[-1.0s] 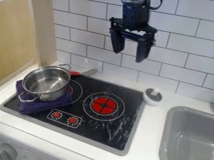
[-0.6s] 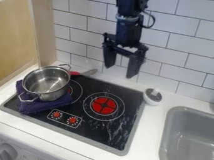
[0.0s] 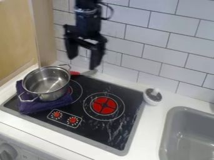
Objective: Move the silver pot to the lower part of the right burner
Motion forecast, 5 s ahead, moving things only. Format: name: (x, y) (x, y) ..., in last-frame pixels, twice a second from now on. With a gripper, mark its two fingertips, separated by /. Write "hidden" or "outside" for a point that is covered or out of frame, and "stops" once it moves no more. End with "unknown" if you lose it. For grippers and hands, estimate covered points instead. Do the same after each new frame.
silver pot: (46, 83) (46, 83) (46, 83) (46, 83) (45, 83) (44, 81) (48, 77) (56, 80) (72, 98) (91, 116) (93, 122)
black robot gripper: (72, 59)/(92, 69) (51, 65)/(73, 76) (49, 74)/(70, 86) (53, 84)/(68, 92) (56, 89)/(65, 95) (56, 89)/(63, 95) (61, 82)/(66, 88) (70, 86)/(75, 91) (85, 107)/(91, 114) (102, 129)/(107, 136) (102, 135)/(110, 145)

